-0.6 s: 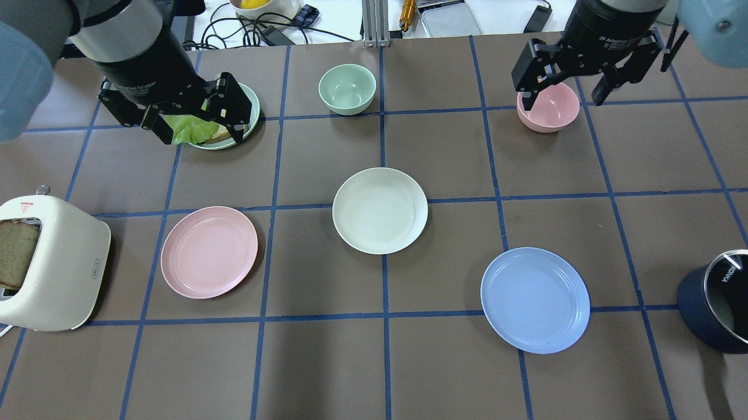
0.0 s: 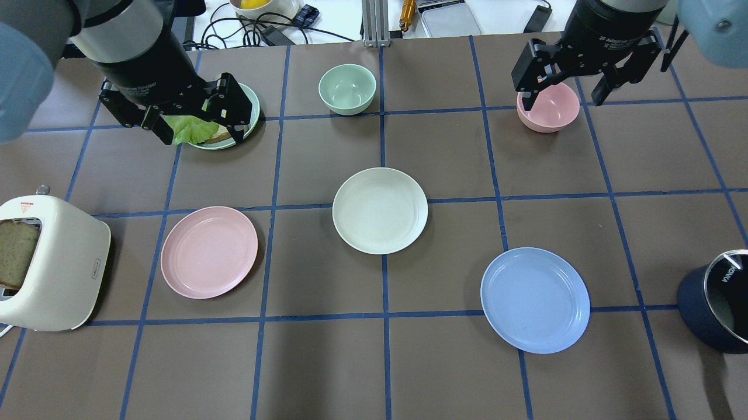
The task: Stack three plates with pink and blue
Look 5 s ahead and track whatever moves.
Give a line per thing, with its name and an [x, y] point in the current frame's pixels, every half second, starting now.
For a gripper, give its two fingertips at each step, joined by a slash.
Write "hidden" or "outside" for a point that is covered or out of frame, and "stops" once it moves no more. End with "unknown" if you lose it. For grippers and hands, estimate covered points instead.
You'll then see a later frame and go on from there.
pink plate: [209, 252] [209, 252] [209, 252] [209, 252] [209, 252] [209, 252] [209, 252] [209, 249] [207, 240] [206, 225] [207, 203]
robot's left gripper: [174, 141]/[239, 139] [181, 155]/[244, 153] [206, 188]/[255, 186] [222, 210]/[255, 208] [236, 223]/[261, 219] [245, 226]/[268, 223] [244, 228]/[266, 226] [244, 230]/[264, 229] [249, 231]/[256, 231] [251, 219]/[254, 219] [254, 198]/[256, 198]

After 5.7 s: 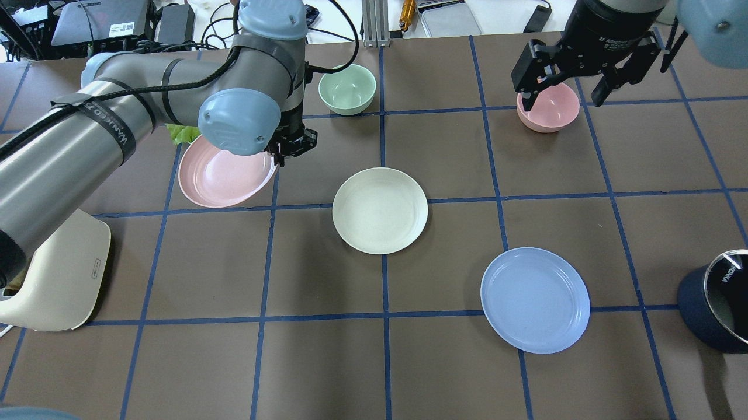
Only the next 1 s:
pink plate: [227, 167] [283, 151] [338, 156]
robot's left gripper: [277, 162]/[280, 162] [332, 151]/[334, 152] [385, 169]/[387, 170]

